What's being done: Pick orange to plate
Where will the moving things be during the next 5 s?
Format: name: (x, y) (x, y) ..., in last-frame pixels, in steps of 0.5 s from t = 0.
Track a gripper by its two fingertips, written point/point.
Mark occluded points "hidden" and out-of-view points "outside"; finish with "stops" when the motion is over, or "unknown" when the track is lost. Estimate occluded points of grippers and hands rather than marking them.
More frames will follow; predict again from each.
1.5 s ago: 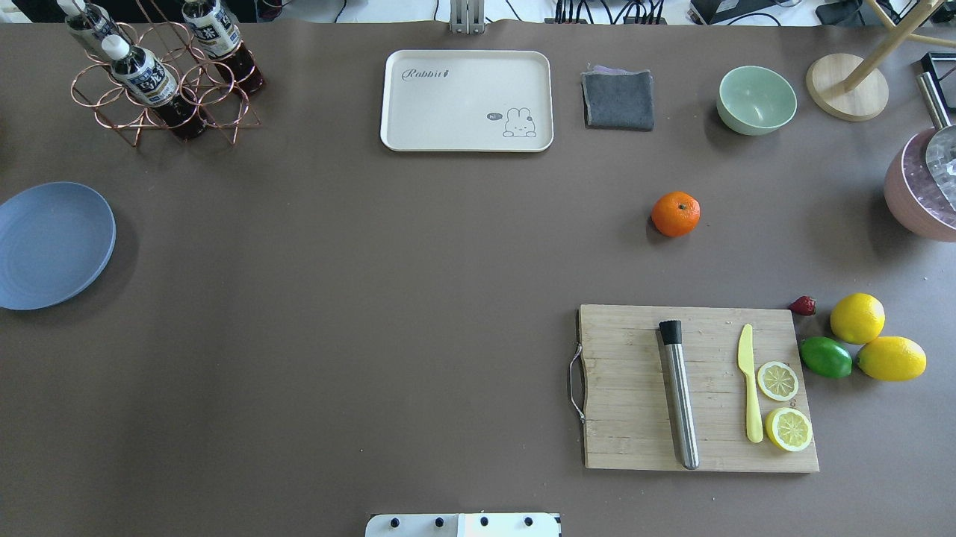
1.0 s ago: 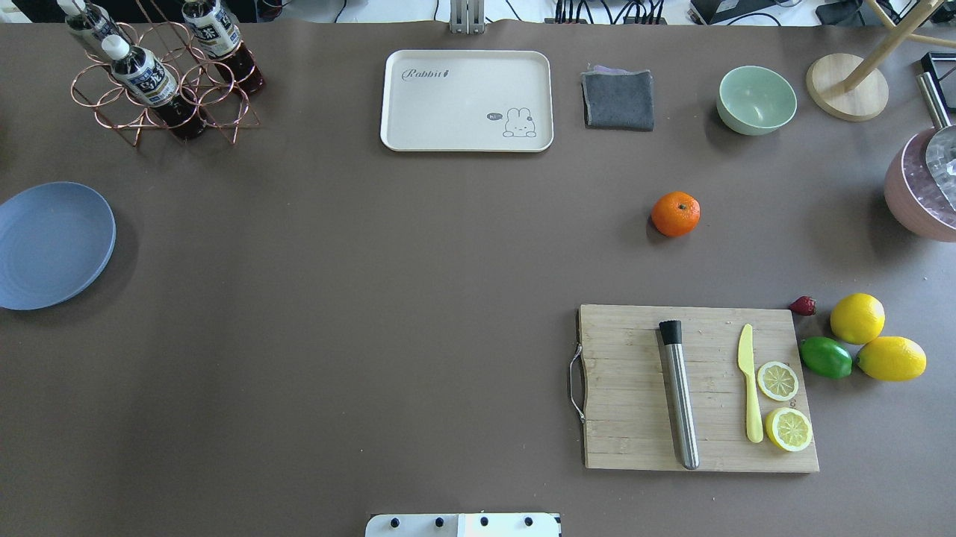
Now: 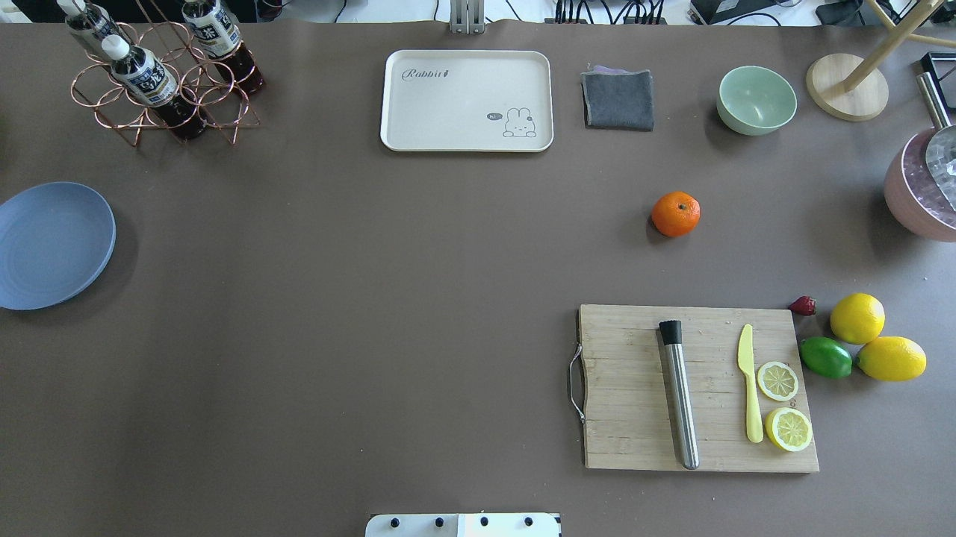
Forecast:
robot's left gripper: outside outside outside outside outside outside outside outside outside outside/(4, 252) outside
robot's right gripper: outside outside outside outside outside outside outside outside outside (948, 136)/outside (944, 132)/outside

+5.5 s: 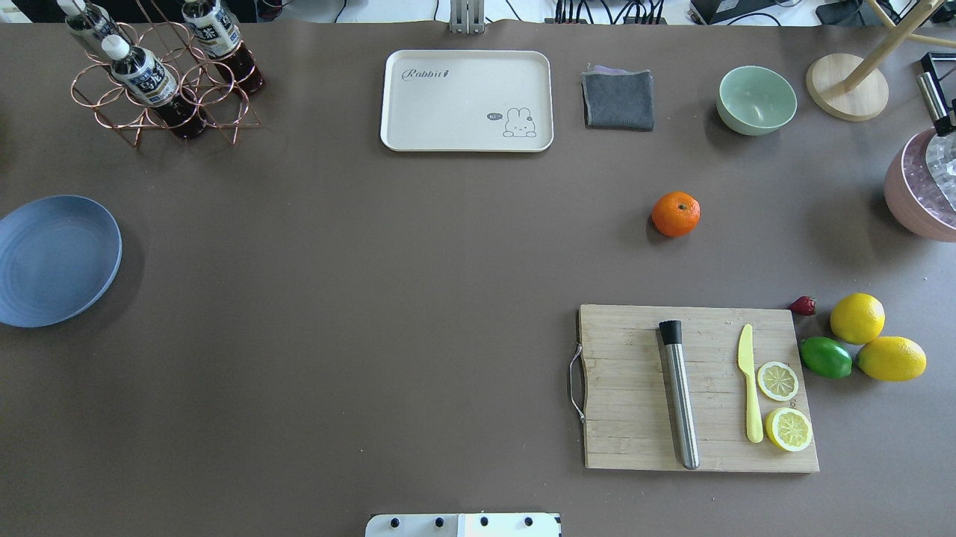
blue plate: (48, 261) (80, 230) (135, 204) (219, 196) (329, 202) (447, 265) (476, 302) stops
robot's left gripper: outside/(2, 253) (15, 222)/(17, 222) (56, 196)/(58, 196) (176, 206)/(178, 205) (302, 225)/(304, 224) (385, 285)/(387, 284) (413, 316)/(415, 316) (409, 306)/(413, 305) (360, 253)/(397, 244) (300, 189)/(355, 182) (268, 153)/(326, 147)
robot's right gripper: (939, 130)/outside (922, 124)/outside (845, 124)/(906, 123) (757, 142)/(817, 142) (709, 155)/(768, 157) (693, 161)/(751, 163) (682, 164)/(738, 168) (680, 165)/(736, 170) (670, 176)/(727, 179) (660, 197)/(715, 198) (658, 204)/(709, 204)

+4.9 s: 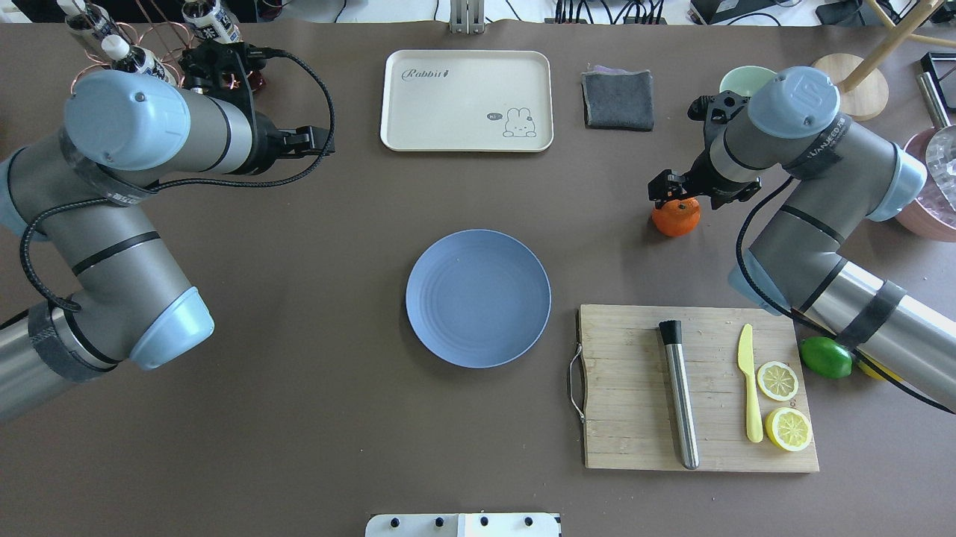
orange: (675, 215) (675, 215) (658, 214) (613, 200) (545, 215) (487, 259) (468, 288) (474, 294) (478, 291) stops
robot's left gripper: (271, 156)/(329, 150) (261, 146)/(320, 139) (254, 140)/(313, 132) (223, 126)/(282, 120) (156, 117)/(218, 118) (93, 123)/(157, 125) (75, 128)/(140, 130) (74, 130)/(139, 132) (77, 129)/(141, 132) (77, 128)/(141, 131) (53, 123)/(120, 126)
robot's right gripper: (659, 204)/(710, 204) (652, 211)/(702, 211) (635, 211)/(677, 212) (597, 189)/(640, 191) (511, 205)/(556, 210) (459, 258)/(504, 261) (440, 284)/(485, 287) (451, 287)/(494, 291) (458, 283)/(507, 288) (450, 256)/(506, 268) (524, 189)/(584, 203)

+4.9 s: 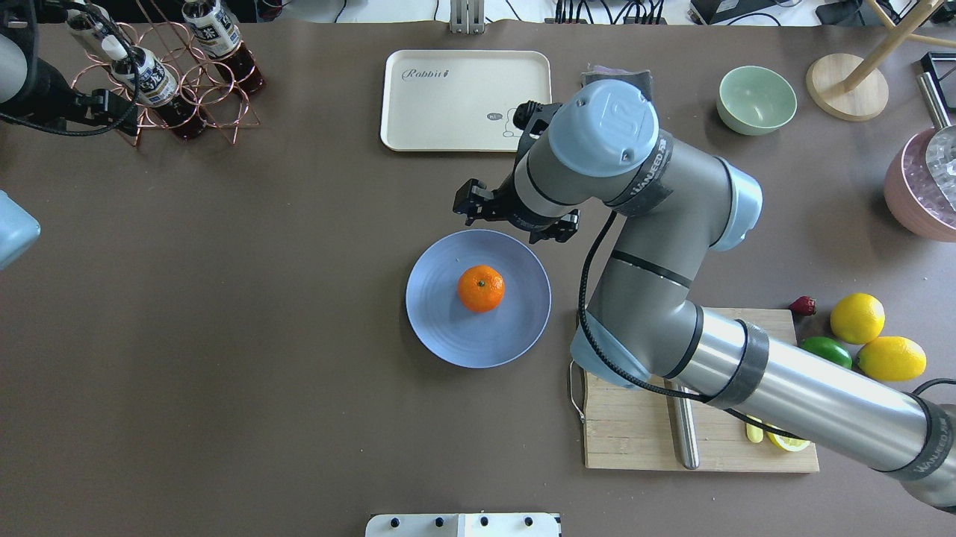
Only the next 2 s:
robot's left gripper: (61, 125)/(127, 128) outside/(38, 126) outside outside outside
robot's right gripper: (502, 199)/(561, 214) (685, 160)/(747, 159) (890, 161)/(950, 153) outside outside

